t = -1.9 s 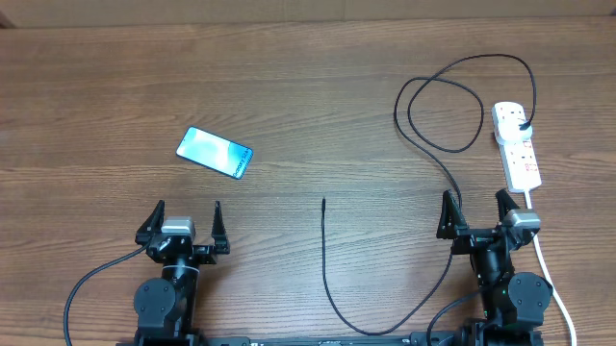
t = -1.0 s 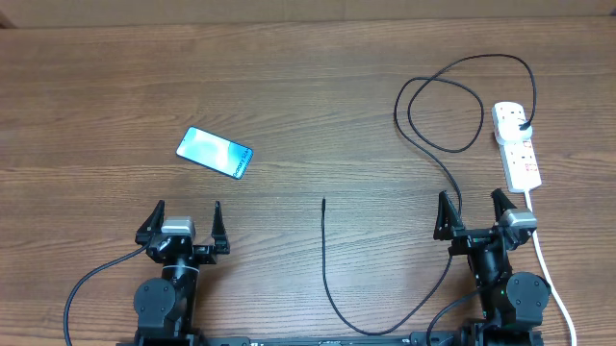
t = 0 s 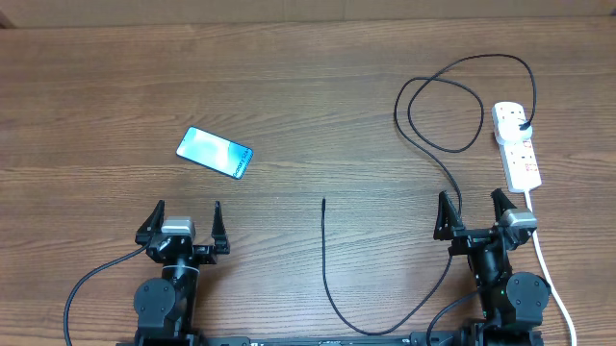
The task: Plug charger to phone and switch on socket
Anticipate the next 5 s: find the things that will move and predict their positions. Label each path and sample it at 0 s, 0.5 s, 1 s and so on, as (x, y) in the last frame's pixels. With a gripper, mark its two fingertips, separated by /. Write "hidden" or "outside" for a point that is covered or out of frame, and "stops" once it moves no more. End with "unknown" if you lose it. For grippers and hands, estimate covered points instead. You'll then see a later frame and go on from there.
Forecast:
robot's left gripper: (164, 202)/(217, 203) (164, 202)/(217, 203) (164, 202)/(217, 203) (164, 202)/(217, 203) (163, 204)/(216, 205) (153, 194)/(210, 195) (149, 150)/(207, 151) (165, 132)/(219, 133) (163, 140)/(213, 121) (172, 135)/(214, 105) (177, 139)/(216, 106)

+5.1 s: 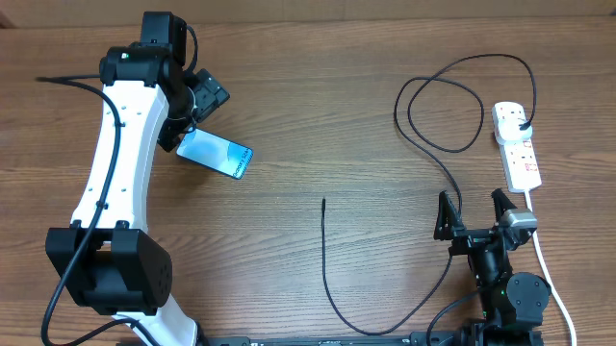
robot's left gripper: (179, 138)/(216, 104) (188, 148)/(218, 110) (197, 161)/(225, 128) (197, 164)/(221, 129) (192, 164)/(216, 128) (195, 167)/(218, 133) (197, 170)/(220, 136) (199, 174)/(220, 139) (200, 171)/(220, 135) stops

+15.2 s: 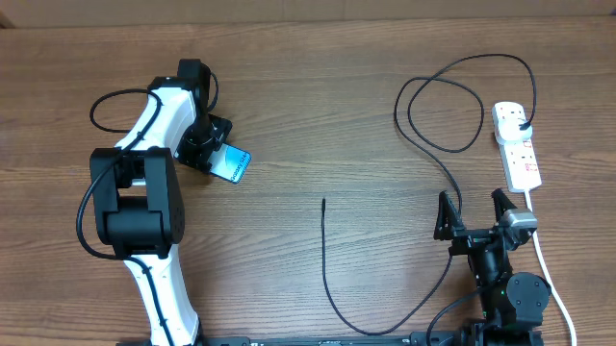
blue-screen smartphone: (214, 156) (223, 149) (232, 143) (246, 134) (277, 120) (288, 112) stops
robot's left gripper: (207, 170)/(221, 144) (207, 171)/(221, 144) (208, 161)/(223, 135) (242, 150)/(254, 120) (279, 134)/(286, 99) (287, 124)/(290, 87) stops

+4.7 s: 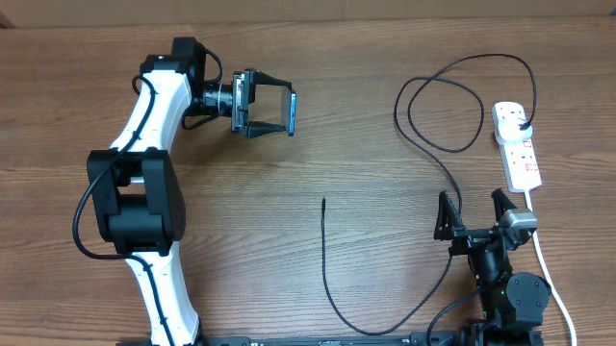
blue-screen smartphone: (292, 111) (292, 111) (276, 136) (276, 150) (276, 163) (276, 166) (277, 166) (281, 163) (293, 159) (308, 156) (321, 158)
robot's left gripper: (288, 122)/(291, 85) (288, 122)/(291, 85) (276, 149)/(286, 116) (266, 179)/(288, 155) (265, 181)/(289, 158) (266, 179)/(289, 156) (267, 178)/(289, 155) (272, 176)/(293, 151) (286, 170)/(301, 143) (307, 171)/(322, 142) (320, 172)/(335, 143)
robot's right gripper: (445, 193)/(494, 191) (445, 193)/(494, 191) (445, 193)/(494, 191) (445, 193)/(494, 191) (444, 193)/(493, 188) (444, 185)/(494, 177) (408, 127)/(436, 130) (395, 127)/(405, 155) (353, 141)/(371, 168) (336, 149)/(359, 174) (337, 155)/(361, 174)

